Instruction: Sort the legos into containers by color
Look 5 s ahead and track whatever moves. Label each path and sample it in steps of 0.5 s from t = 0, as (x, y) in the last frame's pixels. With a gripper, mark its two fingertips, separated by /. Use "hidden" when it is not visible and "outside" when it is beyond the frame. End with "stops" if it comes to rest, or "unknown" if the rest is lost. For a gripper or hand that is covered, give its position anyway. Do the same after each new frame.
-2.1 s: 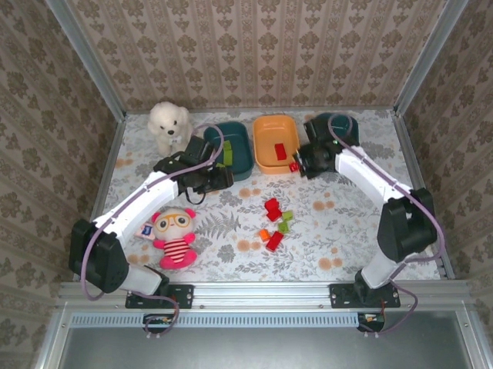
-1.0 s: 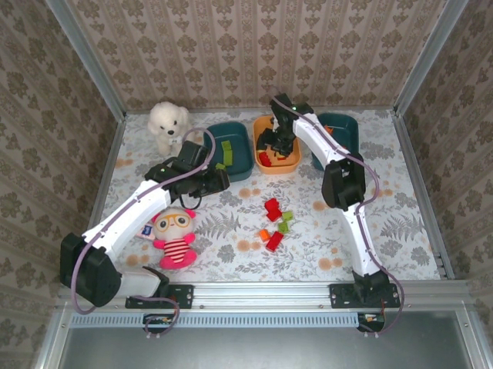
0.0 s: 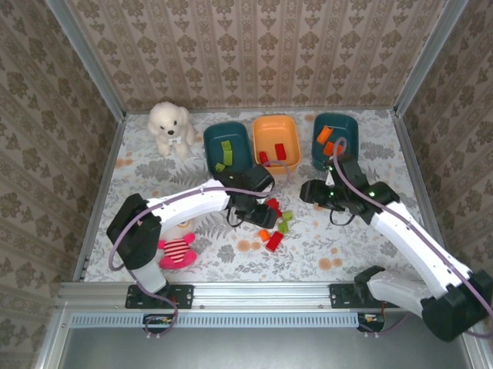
small green lego brick: (287, 215) (287, 215) (287, 215) (287, 215) hidden hidden hidden (240, 168) stops
robot's left gripper: (254, 218)/(269, 223) (271, 213)/(287, 218) (287, 208)/(300, 216) (286, 209)/(294, 218) (284, 215)/(288, 219) (274, 181)/(278, 184) (230, 155)/(234, 155) (235, 167)/(242, 167) (229, 161)/(241, 160) (213, 178)/(226, 175) (214, 200)/(228, 199)
robot's right gripper: (304, 193)/(319, 197) (319, 204)/(334, 209) (336, 205)/(352, 211) (350, 201)/(368, 209) (348, 200)/(366, 209) (337, 195)/(355, 203) (296, 193)/(312, 198) (284, 198)/(301, 202) (263, 205)/(284, 199) (269, 205)/(279, 201) (269, 172)/(279, 171)

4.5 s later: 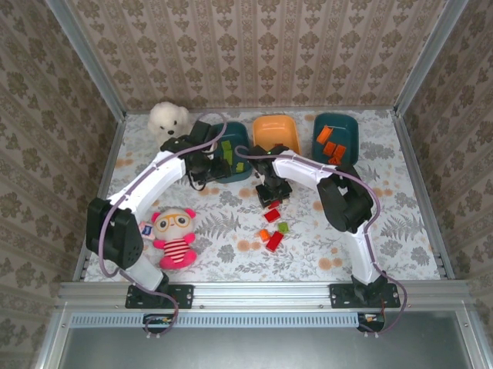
red lego brick: (273, 203) hidden hidden (265, 141) (264, 146) (264, 146) (264, 146) (264, 146) (264, 146) hidden (264, 146)
small green lego brick: (283, 228) (283, 228) (283, 228) (283, 228) (283, 228) (283, 228) (283, 228) (283, 228) (283, 228) (268, 192) (233, 145)
robot's left gripper: (213, 179)/(226, 175) (215, 201)/(228, 199) (217, 205)/(230, 203) (220, 207)/(233, 206) (247, 203)/(262, 206) (266, 220)/(284, 222) (268, 228)/(286, 226) (274, 229)/(290, 228) (279, 229)/(287, 228) (264, 192)/(271, 191) (231, 145)/(237, 142)
robot's right gripper: (269, 205)/(279, 201) (269, 171)/(279, 169) (267, 140)/(276, 142) (262, 138)/(272, 143) (269, 129)/(285, 136) (311, 167)/(330, 174) (326, 187)/(345, 195) (326, 189)/(345, 197) (325, 191)/(345, 198) (316, 189)/(336, 195) (286, 185)/(305, 188)

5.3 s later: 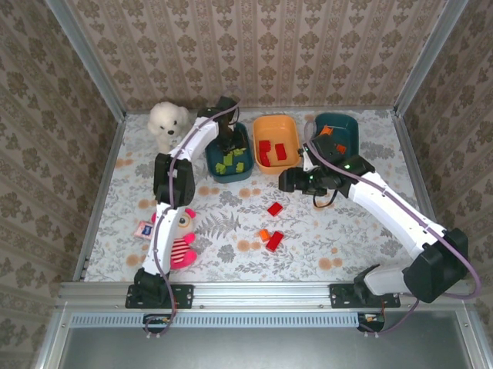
small orange lego brick: (264, 235) (264, 235) (264, 236) (263, 237) hidden (325, 137) (323, 144) (321, 151) stops
robot's left gripper: (233, 153)/(242, 150) (225, 150)/(240, 144) (189, 187)/(204, 179) (178, 194)/(193, 185) (195, 192)/(210, 185) (242, 182)/(257, 179) (243, 182)/(258, 179) (243, 182)/(258, 179) (257, 190)/(273, 191) (269, 205)/(286, 214) (271, 208)/(277, 212)
robot's right gripper: (282, 185)/(301, 188) (260, 218)/(278, 212) (254, 237)/(271, 227) (259, 239)/(268, 233) (264, 200)/(270, 198) (328, 132)/(334, 134) (321, 146)/(326, 148) (317, 145)/(328, 151) (322, 135)/(335, 141) (328, 183)/(344, 190) (329, 191)/(345, 198)

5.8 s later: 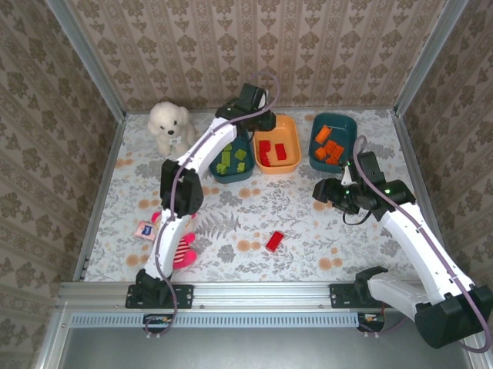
long red lego brick: (274, 241) (274, 241) (274, 241) (274, 241) (274, 241) (273, 235) (271, 201) (287, 162) (290, 155) stops
robot's left gripper: (266, 123)/(272, 123) (271, 131)/(277, 131) (269, 135)/(280, 135) (253, 116)/(267, 113) (208, 195)/(224, 192) (190, 216)/(206, 213) (194, 214)/(210, 211) (208, 194)/(224, 191) (206, 194)/(223, 191) (207, 193)/(224, 189) (193, 194)/(219, 186)
robot's right gripper: (316, 194)/(332, 201) (316, 194)/(332, 201) (314, 195)/(330, 202) (290, 217)/(309, 217) (270, 236)/(290, 244) (266, 239)/(279, 247) (269, 184)/(277, 187) (286, 152)/(293, 151) (289, 150)/(298, 149) (285, 152)/(299, 149) (282, 138)/(312, 138)

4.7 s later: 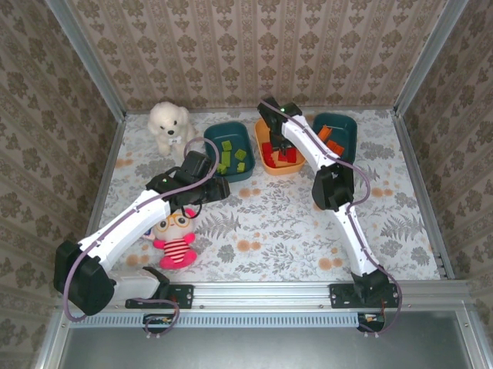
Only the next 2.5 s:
robot's left gripper: (207, 193)/(224, 190) (175, 192)/(202, 182) (141, 204)/(170, 202) (143, 179)/(170, 178) stops
robot's right gripper: (282, 147)/(297, 145) (301, 144)/(332, 148) (345, 192)/(375, 197) (336, 166)/(363, 169) stops

